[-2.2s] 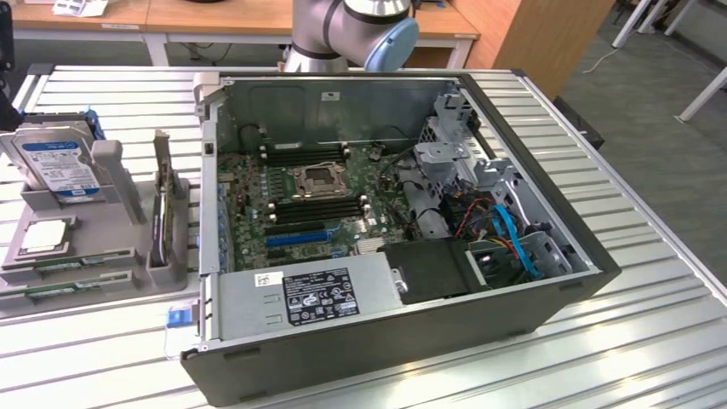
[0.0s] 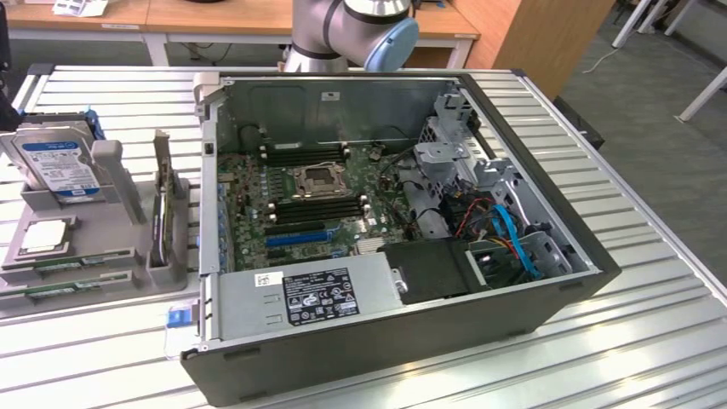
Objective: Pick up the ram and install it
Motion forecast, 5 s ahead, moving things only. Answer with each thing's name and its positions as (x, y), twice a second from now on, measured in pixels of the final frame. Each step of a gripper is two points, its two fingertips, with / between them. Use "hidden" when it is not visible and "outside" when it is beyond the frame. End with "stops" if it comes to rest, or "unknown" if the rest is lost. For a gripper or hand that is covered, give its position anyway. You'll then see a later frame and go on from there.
black robot gripper: (14, 131)/(23, 120) (14, 133)/(24, 121) (14, 135)/(24, 121) (15, 139)/(26, 123) (19, 144)/(30, 128) (24, 150)/(34, 133) (28, 157)/(39, 139) (32, 164)/(43, 146) (37, 170)/(47, 152) (41, 176)/(51, 159) (45, 182)/(55, 165)

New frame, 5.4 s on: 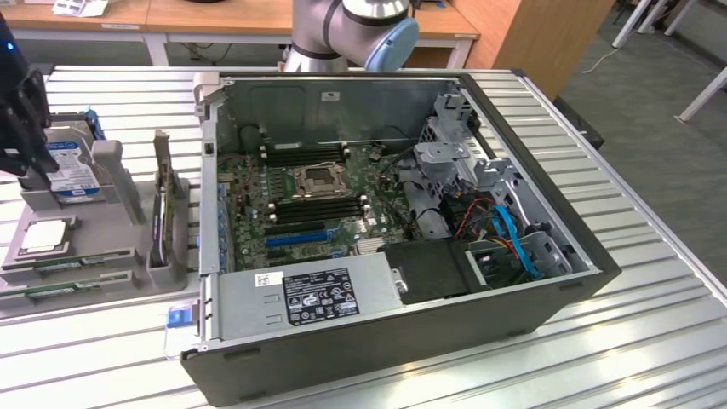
black robot gripper: (49, 187)/(58, 170) (52, 191)/(60, 174) (53, 192)/(61, 175) (55, 195)/(63, 178) (57, 200)/(65, 182) (61, 205)/(69, 187) (65, 210)/(72, 192) (68, 215)/(75, 198) (70, 219)/(78, 202) stops

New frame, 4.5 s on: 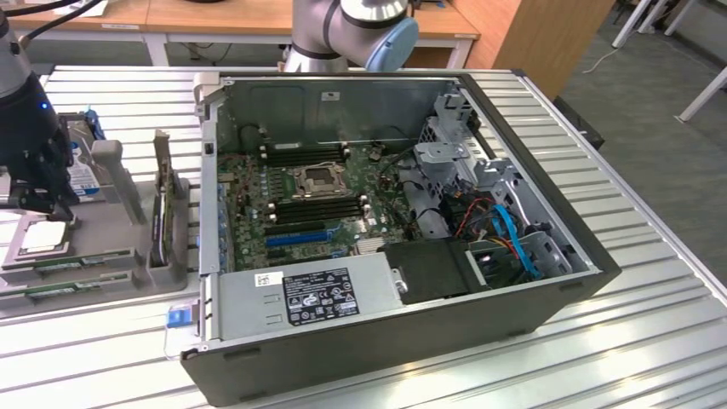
black robot gripper: (72, 220)/(78, 203) (72, 220)/(78, 203) (72, 220)/(78, 203) (71, 222)/(78, 205) (70, 226)/(77, 209) (68, 231)/(76, 214) (66, 236)/(74, 219) (64, 241)/(72, 224) (63, 246)/(71, 229) (62, 250)/(70, 233) (61, 253)/(69, 236)

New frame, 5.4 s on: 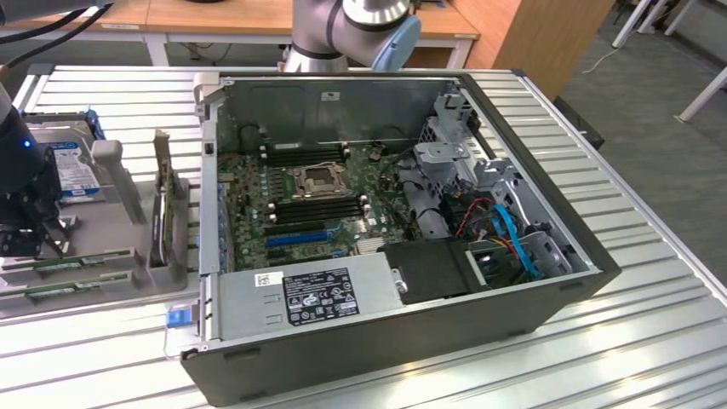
black robot gripper: (60, 256)/(68, 239) (61, 256)/(69, 239) (61, 257)/(69, 240) (63, 259)/(71, 242) (64, 261)/(72, 244) (65, 262)/(73, 245) (67, 264)/(75, 246) stops

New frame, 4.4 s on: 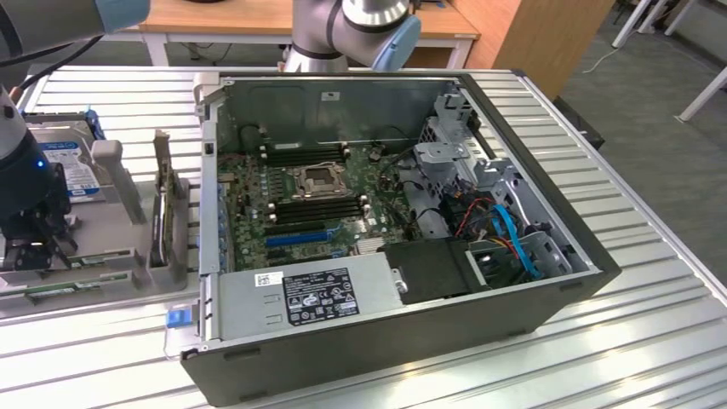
black robot gripper: (69, 267)/(77, 249) (69, 269)/(77, 250) (69, 270)/(76, 251) (69, 271)/(76, 252) (69, 272)/(76, 253) (70, 274)/(77, 255) (72, 275)/(80, 259) (73, 277)/(82, 262) stops

